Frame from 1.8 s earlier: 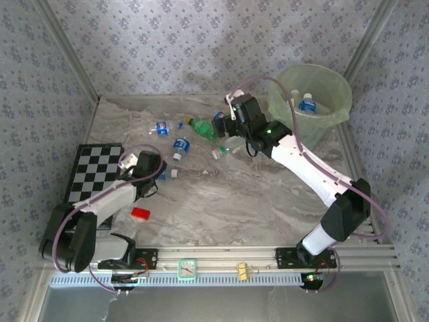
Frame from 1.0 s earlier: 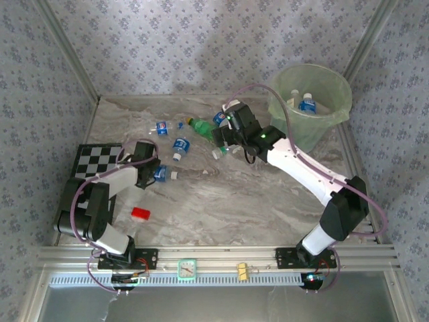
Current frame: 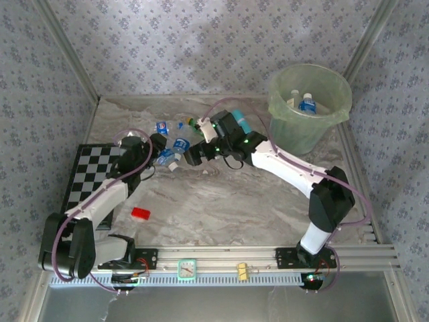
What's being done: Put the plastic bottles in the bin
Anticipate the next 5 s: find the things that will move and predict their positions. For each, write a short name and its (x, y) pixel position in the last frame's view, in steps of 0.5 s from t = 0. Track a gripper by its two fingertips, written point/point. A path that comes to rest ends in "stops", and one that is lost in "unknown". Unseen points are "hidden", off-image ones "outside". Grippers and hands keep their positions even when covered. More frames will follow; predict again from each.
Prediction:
blue-label bottle with white cap: (162, 154) (172, 141) (176, 147) (180, 146) (190, 148) (237, 119) (275, 96) (314, 72) hidden hidden (325, 102)
robot's left gripper: (156, 149)/(163, 138) (169, 140)/(176, 132) (174, 142)/(181, 134) (174, 143)/(181, 133) (165, 143)/(176, 132) (166, 150)/(181, 138) (171, 152)/(187, 141) (172, 154)/(189, 143) (172, 154)/(189, 143) (172, 151)/(189, 141) (172, 142)/(191, 135)
robot's right gripper: (187, 155)/(205, 144) (176, 161)/(192, 151) (175, 160)/(190, 151) (177, 159)/(186, 154) (186, 159)/(197, 154) (230, 132)/(244, 127) (287, 85)/(304, 86) (306, 83)/(322, 86) (313, 97)/(332, 101) (307, 82)/(336, 87) (276, 92)/(302, 95)

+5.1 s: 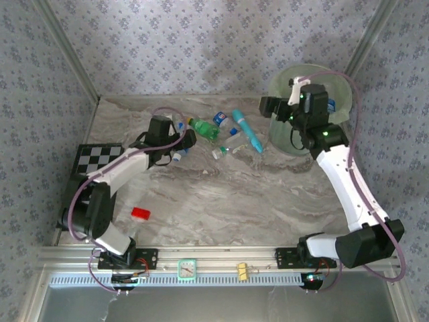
blue-label bottle with white cap: (182, 142) (182, 142) (183, 142) (192, 139) (201, 136) (209, 134) (214, 135) (217, 135) (231, 128) (271, 105) (309, 81)
robot's left gripper: (171, 142)/(192, 136) (171, 143)/(192, 142) (174, 146)/(192, 147) (178, 148)/(190, 149) (186, 138)/(197, 137) (207, 140)/(217, 143) (211, 140)/(222, 145) (211, 140)/(223, 145) (200, 139)/(220, 145) (172, 142)/(194, 137) (172, 149)/(193, 143)
robot's right gripper: (266, 99)/(291, 101) (246, 115)/(270, 115) (241, 119)/(265, 119) (239, 121)/(262, 120) (231, 121)/(252, 119) (215, 121)/(231, 120) (210, 126)/(223, 126) (210, 126)/(220, 127) (221, 124)/(230, 125) (281, 81)/(293, 84) (318, 66)/(331, 72)

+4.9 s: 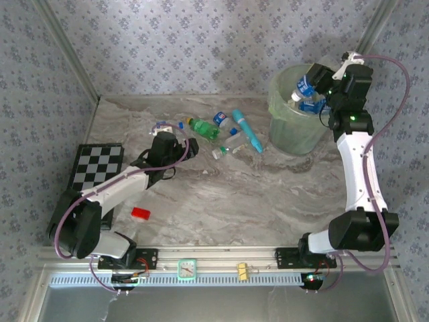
blue-label bottle with white cap: (310, 80) (303, 82) (290, 94) stops
Pepsi bottle with blue cap: (165, 128) (165, 128) (165, 128) (165, 128) (165, 128) (166, 128) (169, 132) (175, 133) (177, 133) (188, 135) (200, 137)
robot's left gripper: (172, 149)/(193, 143) (172, 151)/(193, 145) (169, 154)/(190, 147) (158, 145)/(179, 137) (152, 114)/(172, 108) (155, 113)/(174, 111) (156, 132)/(174, 130) (164, 135)/(183, 135) (167, 140)/(182, 140) (169, 144)/(181, 143) (195, 144)/(206, 145)
robot's right gripper: (316, 67)/(328, 73) (307, 70)/(316, 77) (301, 67)/(320, 81) (308, 71)/(332, 83) (268, 108)/(292, 112) (248, 132)/(271, 134) (249, 130)/(272, 133) (248, 131)/(270, 134) (248, 131)/(270, 135) (242, 134)/(264, 136) (218, 132)/(235, 131)

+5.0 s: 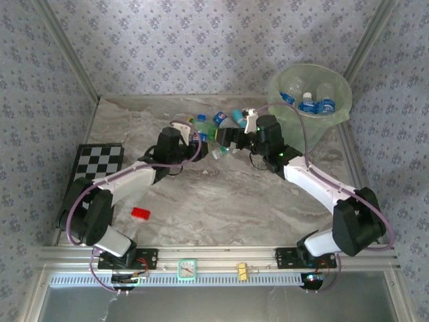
Pepsi bottle with blue cap: (200, 137) (207, 140) (215, 143) (236, 124) (257, 105) (279, 96) (302, 93) (310, 94) (298, 99) stops
robot's left gripper: (196, 144)/(206, 145) (209, 143)/(219, 146) (212, 145)/(222, 149) (206, 143)/(223, 148) (187, 140)/(208, 140) (187, 145)/(207, 142) (189, 147)/(208, 144) (189, 147)/(209, 144) (190, 149)/(209, 146) (201, 143)/(220, 144) (213, 141)/(229, 147)
robot's right gripper: (218, 131)/(235, 131) (210, 132)/(222, 134) (209, 132)/(217, 134) (212, 132)/(220, 133) (236, 109)/(247, 107) (294, 83)/(308, 84) (317, 82)/(329, 86) (307, 83)/(326, 91) (314, 78)/(338, 88) (276, 101)/(301, 105) (264, 128)/(287, 132)

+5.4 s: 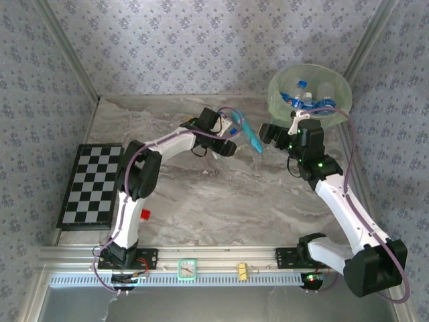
clear bottle with green neck band: (231, 145) (232, 146) (230, 146) (226, 138) (225, 133) (226, 134) (243, 123) (282, 96) (311, 85) (320, 97) (317, 104)
robot's left gripper: (219, 144)/(233, 150) (224, 148)/(235, 155) (226, 150)/(234, 155) (220, 146)/(229, 149) (220, 144)/(229, 146) (223, 144)/(232, 147) (220, 143)/(232, 148) (190, 140)/(211, 140) (181, 151)/(201, 143) stops
robot's right gripper: (265, 126)/(287, 131) (265, 126)/(287, 131) (264, 127)/(287, 131) (254, 125)/(274, 128) (234, 122)/(249, 125) (227, 121)/(238, 124) (227, 121)/(234, 123) (266, 86)/(276, 89) (326, 64)/(341, 69) (324, 79)/(338, 84) (319, 82)/(337, 92)

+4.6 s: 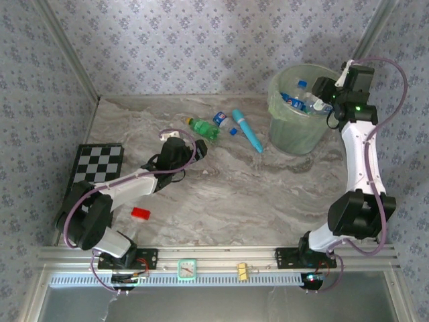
clear bottle with green neck band: (320, 101) (316, 105) (320, 108) (319, 109) (319, 109) hidden hidden hidden hidden hidden hidden
green bottle with yellow cap: (204, 129) (204, 129) (204, 129) (204, 129) (204, 129) (204, 129) (202, 129) (200, 129) (197, 125) (193, 123) (189, 119)
robot's left gripper: (183, 152)/(202, 144) (183, 153)/(202, 146) (183, 153)/(202, 146) (180, 149)/(199, 140) (185, 138)/(201, 125) (196, 140)/(211, 126) (197, 143)/(212, 131) (196, 143)/(208, 133) (184, 137)/(201, 130) (186, 137)/(204, 134) (183, 120)/(202, 121)
robot's right gripper: (320, 84)/(334, 89) (320, 80)/(340, 90) (320, 78)/(335, 85) (316, 87)/(330, 95) (302, 79)/(326, 88) (284, 89)/(310, 94) (284, 90)/(311, 94) stops

